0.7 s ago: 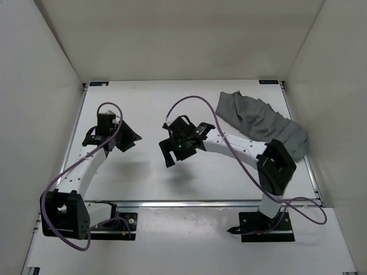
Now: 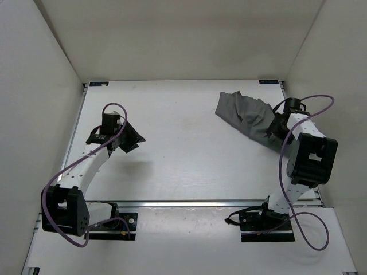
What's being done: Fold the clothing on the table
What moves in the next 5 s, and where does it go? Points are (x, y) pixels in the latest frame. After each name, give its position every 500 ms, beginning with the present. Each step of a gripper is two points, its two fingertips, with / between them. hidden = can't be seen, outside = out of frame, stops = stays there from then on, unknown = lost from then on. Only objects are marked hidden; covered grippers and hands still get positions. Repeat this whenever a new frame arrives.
grey pleated skirt: (261, 123) (229, 120) (203, 126) (209, 148) (211, 148) (211, 144) (205, 137) (195, 142) (201, 147) (208, 149) (208, 149)
left gripper: (145, 140)/(138, 147) (139, 136)/(133, 142) (135, 131)/(129, 137) (156, 142)/(148, 148) (189, 166)/(179, 170) (187, 157)/(182, 159) (171, 138)/(168, 140) (154, 138)/(146, 142) (160, 154)/(148, 159) (167, 159)/(157, 164) (167, 161)/(161, 164)
right gripper: (268, 136)/(279, 142) (240, 116)/(246, 120) (219, 107)/(223, 110) (232, 143)/(242, 145) (238, 163)/(251, 165) (242, 160)/(250, 161) (251, 143)/(254, 145) (248, 129)/(254, 132) (252, 128)/(262, 133) (265, 131)/(274, 139) (248, 152)/(254, 156)

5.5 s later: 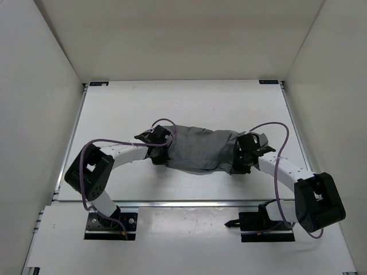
grey pleated skirt: (208, 149) (197, 138) (188, 132) (188, 136) (188, 148) (188, 143) (187, 135) (187, 133) (186, 131) (197, 140) (192, 145)
left gripper: (168, 163)/(165, 164) (163, 130)/(160, 133) (151, 97)/(149, 100) (157, 111)/(154, 113) (156, 177)/(154, 179) (154, 160)/(151, 162) (154, 134)/(148, 141) (152, 142)/(142, 149) (151, 144)/(148, 147) (172, 156)/(169, 158) (176, 159)/(173, 162)
right gripper: (232, 171)/(235, 173) (235, 130)/(238, 132) (245, 105)/(247, 108) (229, 113)/(232, 116) (233, 175)/(235, 177) (232, 161)/(234, 163) (232, 135)/(238, 139) (227, 146)/(235, 153) (225, 142)/(228, 146) (217, 132)/(219, 134) (179, 143)/(183, 145)

